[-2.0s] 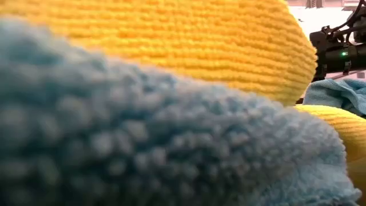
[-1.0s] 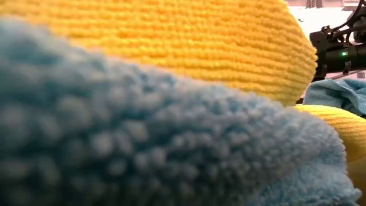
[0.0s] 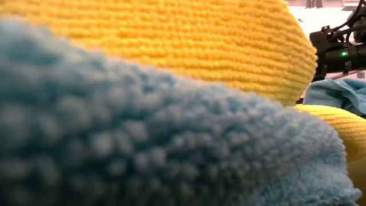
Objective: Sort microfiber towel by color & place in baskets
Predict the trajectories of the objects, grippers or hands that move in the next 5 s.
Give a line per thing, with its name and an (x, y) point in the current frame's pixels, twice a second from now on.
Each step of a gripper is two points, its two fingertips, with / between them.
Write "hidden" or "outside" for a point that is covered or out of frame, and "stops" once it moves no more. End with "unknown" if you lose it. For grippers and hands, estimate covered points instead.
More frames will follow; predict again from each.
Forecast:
robot's left gripper: (98, 49)/(93, 37) (98, 49)/(93, 37) (98, 49)/(93, 37) (98, 48)/(93, 37) (98, 48)/(93, 37) (98, 48)/(95, 37) (97, 9)/outside outside outside (167, 0)/outside (197, 39)/(196, 36)

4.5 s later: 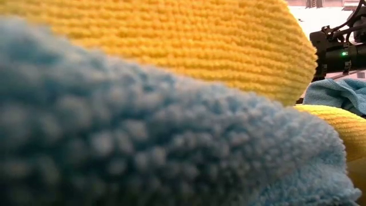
robot's left gripper: (167, 0)/outside (197, 39)/(196, 36) (210, 79)/(208, 78) (211, 112)/(212, 115) (219, 98)/(219, 98) (214, 26)/(214, 26) outside outside outside outside outside

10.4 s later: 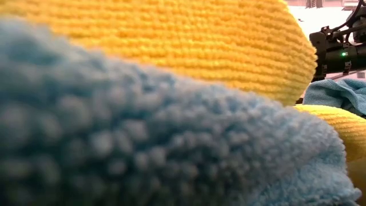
robot's left gripper: outside (117, 18)/(105, 12) (156, 67)/(153, 64) (163, 108)/(163, 109) (164, 134)/(164, 134) (185, 104)/(185, 104) (199, 64)/(199, 64) (207, 41)/(207, 41) (221, 20)/(221, 20) (233, 8)/(233, 8) outside
robot's right gripper: (276, 67)/(278, 72) (276, 67)/(278, 72) (276, 67)/(278, 72) (276, 67)/(278, 72) (276, 67)/(278, 72) (276, 67)/(278, 72) (277, 51)/(279, 59) (286, 20)/(280, 34) outside/(273, 22) (262, 7)/(252, 28) (250, 6)/(240, 23)

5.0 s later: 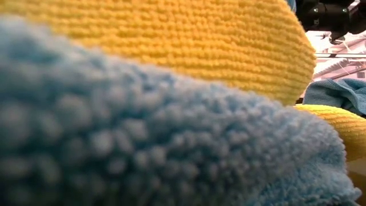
blue microfiber towel: (286, 8) hidden hidden (307, 18) (342, 6) hidden hidden hidden hidden hidden hidden
robot's left gripper: outside outside outside outside outside outside (234, 2)/outside (233, 4)/outside (231, 8)/(235, 1) stops
robot's right gripper: (250, 6)/(240, 23) (235, 9)/(225, 24) (242, 1)/(241, 2) outside outside outside outside outside outside outside outside

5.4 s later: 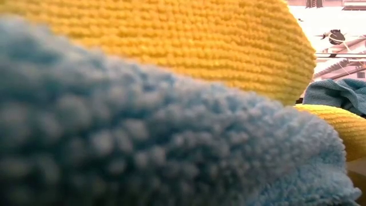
robot's left gripper: (231, 9)/(235, 1) outside outside outside outside outside outside (355, 2)/outside (276, 34)/(298, 33) (242, 66)/(254, 72) (233, 80)/(246, 82)

